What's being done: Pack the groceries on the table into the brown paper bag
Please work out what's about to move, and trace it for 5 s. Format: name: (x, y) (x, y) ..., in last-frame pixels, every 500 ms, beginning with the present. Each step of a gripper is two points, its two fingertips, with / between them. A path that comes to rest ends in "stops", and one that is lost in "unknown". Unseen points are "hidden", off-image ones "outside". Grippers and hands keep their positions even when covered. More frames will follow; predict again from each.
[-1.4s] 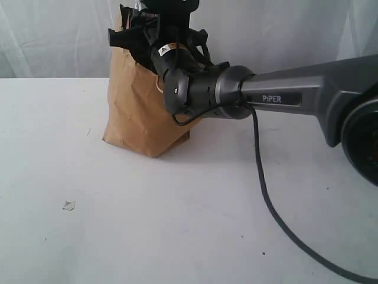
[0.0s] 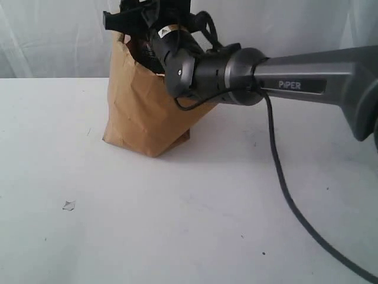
robot's right gripper: outside/(163, 1) (100, 35)/(131, 22) (279, 65)/(279, 65) outside outside outside outside outside outside stops

